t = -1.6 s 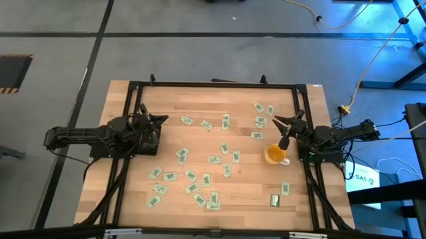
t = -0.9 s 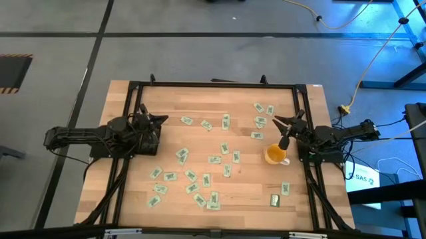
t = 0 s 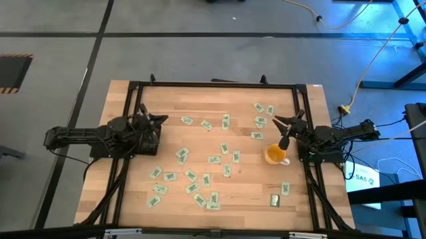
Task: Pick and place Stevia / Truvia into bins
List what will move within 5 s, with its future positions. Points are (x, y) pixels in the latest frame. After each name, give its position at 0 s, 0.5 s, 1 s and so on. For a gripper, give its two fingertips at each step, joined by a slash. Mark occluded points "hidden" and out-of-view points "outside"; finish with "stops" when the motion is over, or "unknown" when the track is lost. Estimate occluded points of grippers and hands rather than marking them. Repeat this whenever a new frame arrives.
robot's left gripper: (169, 117)/(169, 117) (168, 115)/(170, 120) (169, 117)/(170, 122) (178, 124)/(178, 128) (167, 141)/(168, 145) (164, 156)/(164, 161) (164, 161)/(163, 166) (162, 168)/(161, 173) (160, 168)/(159, 173) (160, 168)/(159, 172) (164, 170)/(163, 175)

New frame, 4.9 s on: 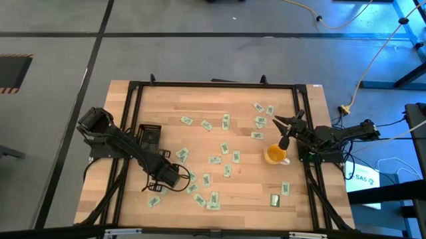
robot's left gripper: (164, 170)/(163, 175) (164, 170)/(163, 175) (164, 170)/(163, 174) (164, 170)/(163, 175) (166, 170)/(164, 174) (165, 171)/(163, 175) (163, 173)/(163, 174) (163, 163)/(163, 163) (154, 138)/(154, 138) (146, 140)/(146, 140) (148, 136)/(148, 136)

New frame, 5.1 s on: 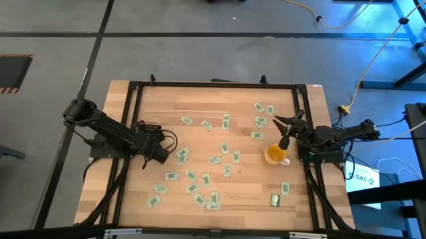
robot's left gripper: (148, 136)/(148, 136) (148, 136)/(148, 136) (147, 137)/(149, 139) (171, 154)/(171, 157) (175, 167)/(174, 169) (169, 173)/(168, 176) (168, 175)/(168, 176) (167, 159)/(167, 159) (153, 139)/(153, 139) (145, 142)/(145, 142) (145, 141)/(145, 141)

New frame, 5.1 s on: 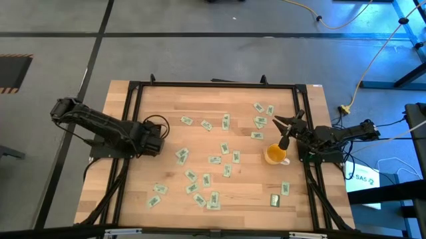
robot's left gripper: (145, 141)/(145, 141) (149, 142)/(149, 142) (149, 141)/(149, 141) (149, 138)/(151, 139) (171, 143)/(172, 145) (174, 170)/(174, 173) (171, 184)/(170, 187) (168, 190)/(168, 192) (161, 187)/(160, 190) (158, 186)/(158, 189) (160, 185)/(160, 185)

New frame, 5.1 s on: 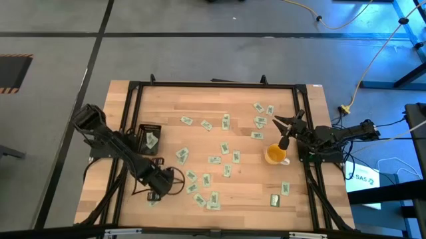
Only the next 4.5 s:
robot's left gripper: (163, 182)/(163, 182) (151, 146)/(151, 146) (144, 144)/(144, 145) (145, 142)/(145, 142) (146, 140)/(147, 140) (146, 140)/(147, 141) (147, 138)/(149, 139) (170, 161)/(170, 163) (171, 180)/(171, 184) (163, 191)/(163, 194)

